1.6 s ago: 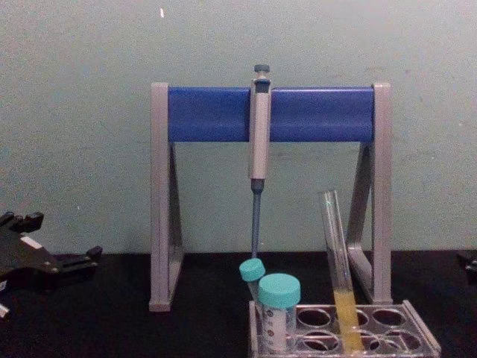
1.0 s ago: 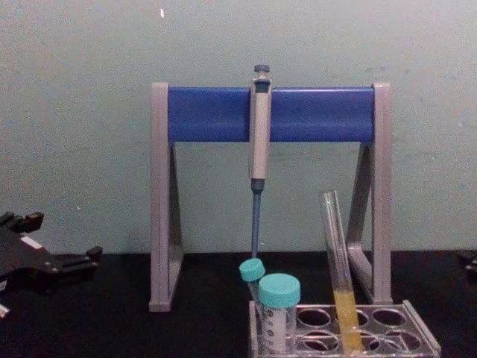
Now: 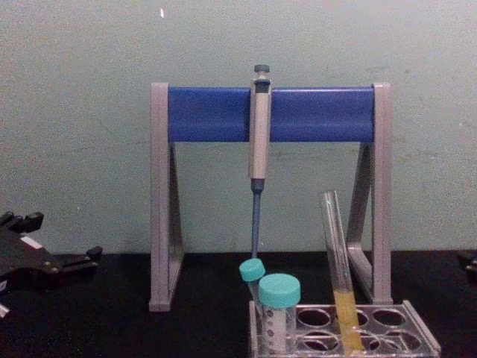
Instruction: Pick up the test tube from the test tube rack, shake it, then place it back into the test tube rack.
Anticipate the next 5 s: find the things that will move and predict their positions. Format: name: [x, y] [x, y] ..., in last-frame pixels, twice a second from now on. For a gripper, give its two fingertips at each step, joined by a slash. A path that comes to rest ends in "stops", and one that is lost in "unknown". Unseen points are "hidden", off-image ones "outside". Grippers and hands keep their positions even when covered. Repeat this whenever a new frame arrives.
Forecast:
robot's right gripper: [463, 256]/outside [463, 255]/outside [458, 230]/outside [405, 221]/[454, 186] [354, 235]/[398, 201] [327, 240]/[368, 212] [313, 247]/[353, 222] [312, 251]/[352, 225] [312, 251]/[352, 224] [318, 245]/[344, 228] [328, 240]/[338, 233]

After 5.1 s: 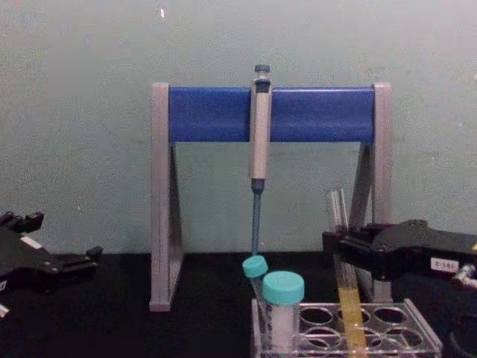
glass test tube with yellow liquid: [346, 273] [347, 269] [367, 222] [391, 164] [382, 166] [399, 170] [427, 168] [422, 162] [392, 163] [429, 165] [409, 166]
robot's right gripper: [328, 239]/[338, 233] [329, 238]/[339, 232] [339, 194]/[349, 189] [380, 125]/[391, 121] [372, 127]/[384, 122] [357, 119]/[366, 115] [430, 126]/[439, 120] [413, 122]/[424, 116] [350, 122]/[360, 118] [412, 127]/[421, 122] [403, 125]/[413, 119]

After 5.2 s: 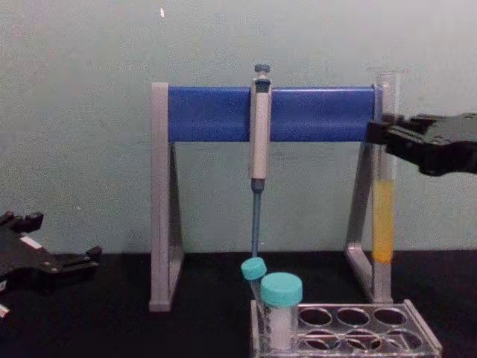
glass test tube with yellow liquid: [385, 166] [366, 178] [406, 173] [423, 169] [406, 167] [389, 169] [372, 185] [357, 203] [350, 226] [347, 246] [346, 260]
robot's right gripper: [373, 127]/[384, 121] [350, 130]/[359, 126] [413, 147]/[422, 139] [391, 121]/[401, 115] [359, 111]/[368, 108] [375, 123]/[384, 118] [355, 140]/[364, 135] [345, 160]/[353, 154] [336, 184]/[344, 177] [331, 206]/[339, 200] [331, 223]/[339, 216]

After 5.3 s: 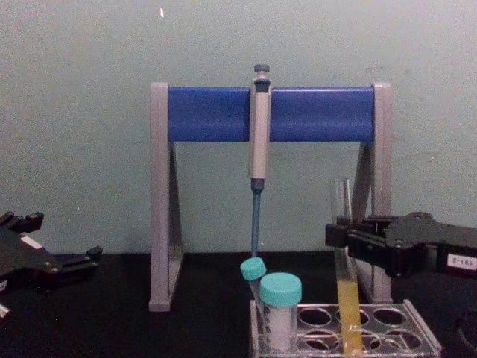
robot's right gripper: [330, 231]/[338, 224] [329, 238]/[337, 231] [328, 242]/[335, 236] [328, 243]/[336, 236] [326, 243]/[336, 235] [317, 250]/[341, 228] [314, 254]/[346, 225] [339, 202]/[376, 178] [425, 194]/outside [430, 265]/outside [430, 266]/outside

